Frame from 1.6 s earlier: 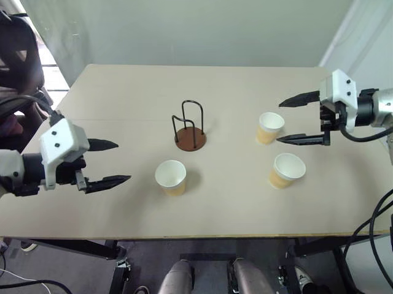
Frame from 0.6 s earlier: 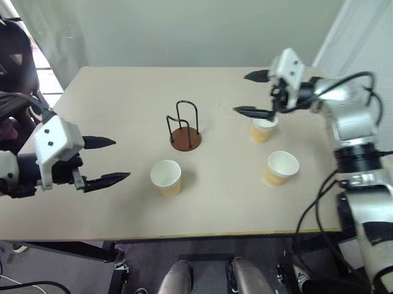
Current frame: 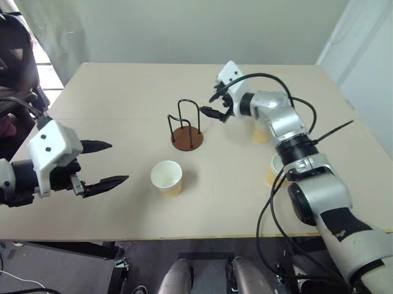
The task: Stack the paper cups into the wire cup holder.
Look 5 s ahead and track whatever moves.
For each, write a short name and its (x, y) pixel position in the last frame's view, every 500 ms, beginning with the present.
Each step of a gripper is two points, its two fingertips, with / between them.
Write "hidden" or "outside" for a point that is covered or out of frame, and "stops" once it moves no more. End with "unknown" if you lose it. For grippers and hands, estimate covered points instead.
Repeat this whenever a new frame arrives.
wire cup holder with wooden base: (186, 127) (184, 127) (183, 128) (182, 129) (191, 130) (223, 137) (220, 186) (207, 190) (208, 193) (209, 196) (210, 198)
yellow paper cup: (283, 170) hidden hidden hidden hidden (280, 170) (274, 168) (274, 168) (275, 169) (277, 170) (278, 171)
left gripper: (112, 146)/(129, 176) (106, 151)/(125, 181) (101, 155)/(121, 185) (100, 156)/(121, 187) (100, 154)/(121, 185) (111, 149)/(128, 180) (123, 146)/(137, 177) (121, 143)/(134, 173) (129, 141)/(140, 172) (137, 139)/(147, 170) (141, 144)/(148, 177)
right gripper: (214, 88)/(199, 108) (201, 93)/(188, 112) (187, 99)/(179, 115) (178, 103)/(178, 116) (189, 104)/(190, 108) (224, 109)/(222, 113) (219, 154)/(217, 158) (208, 159)/(206, 162) (223, 146)/(221, 159) (241, 129)/(240, 155) (269, 136)/(270, 167)

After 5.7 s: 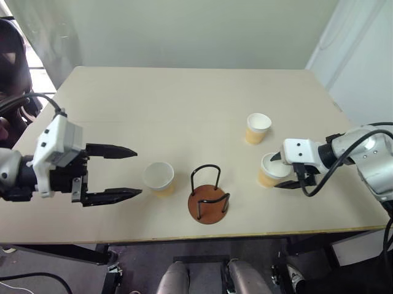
yellow paper cup: (274, 170) (273, 166) (261, 152) (225, 149) (213, 167) (212, 171) (216, 173) (211, 183) (205, 192) (206, 194) (209, 193)
left gripper: (138, 154)/(142, 190) (134, 155)/(140, 191) (135, 156)/(142, 191) (142, 157)/(147, 192) (142, 156)/(147, 191) (142, 156)/(147, 192) (142, 156)/(147, 192) (151, 164)/(150, 199) (159, 173)/(154, 206) (162, 178)/(157, 202) (163, 181)/(162, 194)
right gripper: (270, 160)/(274, 186) (274, 164)/(274, 183) (270, 155)/(262, 169) (239, 150)/(230, 168) (224, 169)/(218, 186) (222, 174)/(217, 189) (223, 173)/(220, 190) (239, 157)/(243, 186) (254, 142)/(266, 182) (260, 146)/(270, 188) (263, 157)/(268, 197)

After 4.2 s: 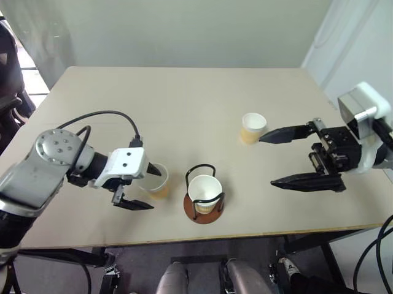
wire cup holder with wooden base: (204, 197) (206, 196) (208, 196) (213, 195) (219, 200) (220, 200) (220, 199) (221, 199) (221, 198) (222, 197) (219, 197)
yellow paper cup: (204, 194) (207, 193) (210, 192) (216, 192) (221, 197) (222, 197) (222, 196) (223, 196) (224, 195) (225, 194) (221, 194)
yellow paper cup: (154, 181) (157, 178) (160, 175) (185, 118) (223, 124) (229, 167) (227, 169) (224, 171) (225, 176) (226, 188) (222, 190)
yellow paper cup: (253, 128) (256, 128) (259, 129) (263, 129) (268, 129) (270, 129) (270, 129) (270, 129) (270, 129) (270, 129) (265, 128)
left gripper: (161, 176)/(154, 208) (162, 179)/(159, 199) (163, 182)/(164, 190) (181, 124)/(188, 138) (213, 129)/(219, 148) (218, 170)/(219, 189) (217, 173)/(216, 189) (215, 176)/(213, 189) (224, 175)/(213, 188) (245, 171)/(213, 188) (217, 127)/(199, 156)
right gripper: (259, 140)/(270, 183) (262, 151)/(269, 192) (265, 161)/(268, 201) (289, 146)/(289, 189) (338, 119)/(332, 168) (336, 129)/(326, 178) (336, 132)/(324, 180) (336, 135)/(322, 182) (337, 135)/(322, 181) (337, 134)/(321, 180) (310, 119)/(298, 158)

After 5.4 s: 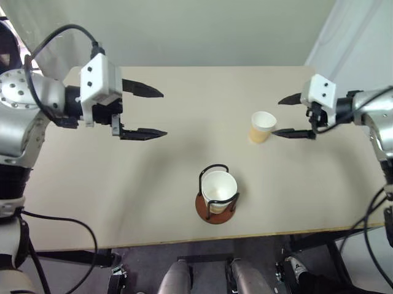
wire cup holder with wooden base: (217, 197) (213, 195) (210, 194) (208, 194) (209, 196) (204, 196) (201, 196) stops
yellow paper cup: (219, 193) (215, 192) (211, 191) (209, 191) (210, 193) (205, 193) (202, 193) stops
yellow paper cup: (219, 190) (215, 189) (211, 188) (209, 188) (210, 190) (205, 190) (201, 189) stops
yellow paper cup: (262, 127) (259, 126) (255, 126) (255, 126) (266, 120) (254, 119) (229, 140) (215, 159) (212, 170) (207, 175) (206, 177)
left gripper: (164, 96)/(168, 133) (151, 107)/(158, 144) (137, 118)/(149, 156) (132, 123)/(146, 162) (136, 125)/(148, 164) (143, 144)/(145, 186) (137, 154)/(136, 194) (131, 156)/(131, 195) stops
right gripper: (278, 104)/(271, 132) (267, 111)/(264, 138) (257, 118)/(256, 144) (254, 127)/(253, 142) (270, 122)/(265, 133) (267, 123)/(255, 138) (243, 141)/(230, 159) (226, 158)/(215, 175) (222, 169)/(212, 186) (214, 170)/(214, 194) (200, 164)/(210, 199)

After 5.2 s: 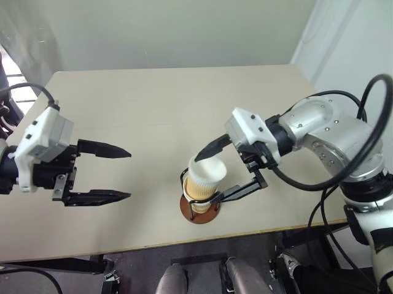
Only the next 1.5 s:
yellow paper cup: (205, 178) (201, 186) stops
left gripper: (131, 156)/(131, 194) (126, 153)/(127, 192) (117, 150)/(119, 190) (113, 149)/(116, 189)
right gripper: (195, 160)/(208, 202) (227, 136)/(242, 177) (289, 112)/(297, 149) (298, 115)/(306, 152)

